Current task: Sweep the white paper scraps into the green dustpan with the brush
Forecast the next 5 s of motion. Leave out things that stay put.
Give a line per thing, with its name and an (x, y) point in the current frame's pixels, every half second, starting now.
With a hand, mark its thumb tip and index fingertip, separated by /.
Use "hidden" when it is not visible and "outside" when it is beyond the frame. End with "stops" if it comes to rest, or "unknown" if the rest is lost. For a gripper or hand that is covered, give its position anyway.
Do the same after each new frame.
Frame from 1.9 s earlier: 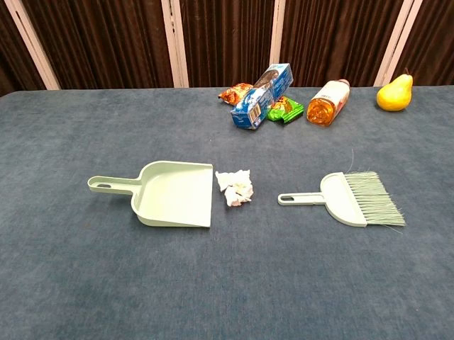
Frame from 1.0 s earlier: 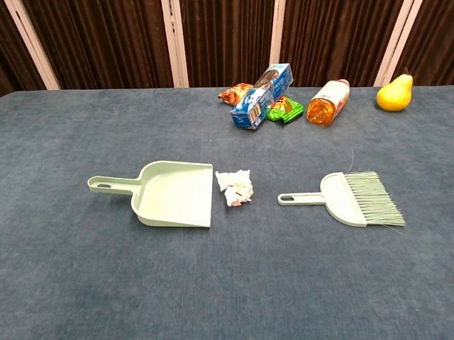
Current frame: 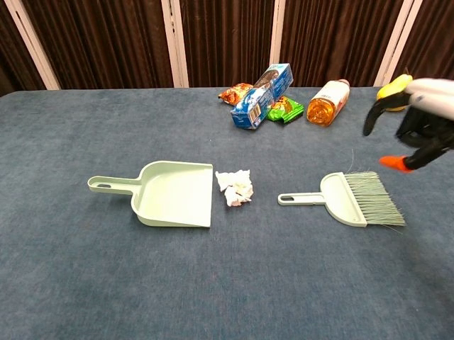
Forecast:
green hand brush: (353, 199) (353, 199) (353, 199) (353, 199) (353, 206) (325, 187) (318, 167) (324, 157) (327, 151) (327, 152) (328, 156)
left robot hand: outside outside outside outside outside outside outside outside (86, 176)/(105, 154) (99, 187)/(114, 167) (104, 195)/(117, 176)
right robot hand: (381, 161)/(366, 134) (309, 195)/(299, 172) (309, 203)/(302, 182) (311, 210)/(306, 191) (308, 211)/(307, 196) (292, 174)/(292, 159) (305, 137)/(308, 113) (315, 128)/(316, 100) (322, 122)/(322, 92) (323, 123)/(323, 94) (323, 127)/(323, 100)

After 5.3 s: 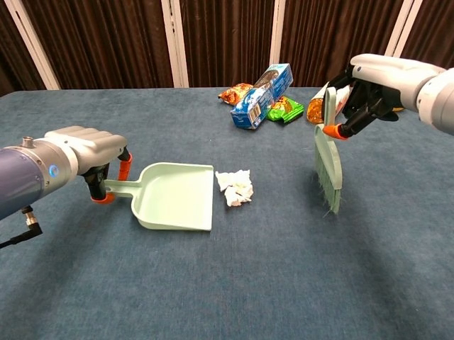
green dustpan: (167, 195) (181, 198) (192, 201) (204, 202) (208, 202) (208, 203) (210, 206) (214, 208) (219, 207) stops
green hand brush: (329, 159) (326, 156) (298, 170) (249, 169) (260, 161) (311, 154) (301, 183) (244, 181) (257, 150) (299, 128) (362, 139)
white crumpled paper scrap: (233, 180) (233, 180) (242, 179) (220, 182) (201, 189) (201, 195) (203, 199) (207, 200) (211, 200) (215, 200) (215, 200)
white crumpled paper scrap: (238, 194) (238, 194) (245, 192) (224, 198) (208, 209) (209, 221) (212, 225) (217, 226) (222, 226) stops
left robot hand: (111, 198)/(122, 181) (127, 197)/(135, 182) (138, 202)/(146, 186) (150, 203)/(157, 186) (154, 201)/(161, 185) (153, 198)/(161, 182) (156, 204)/(163, 188) (159, 206)/(166, 189) (164, 209)/(175, 178) (155, 199)/(174, 142) (107, 172)/(132, 99)
right robot hand: (324, 129)/(324, 103) (323, 127)/(322, 100) (293, 141)/(293, 111) (242, 134)/(242, 101) (254, 127)/(254, 94) (307, 126)/(307, 96) (289, 157)/(288, 122) (243, 142)/(250, 103) (252, 108)/(260, 73) (300, 90)/(310, 54) (381, 87)/(390, 61)

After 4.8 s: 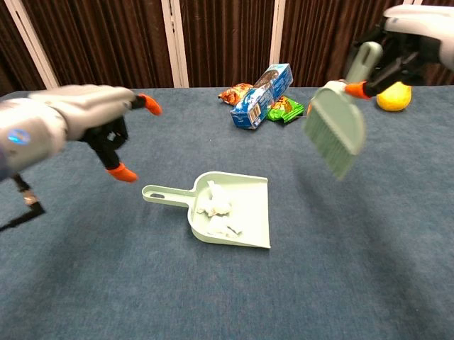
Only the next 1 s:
green hand brush: (338, 120) (397, 166) (392, 171)
left robot hand: (135, 178)/(160, 113) (65, 163)/(92, 78) (25, 174)/(54, 84)
right robot hand: (346, 89)/(355, 51) (433, 85)/(443, 75) outside

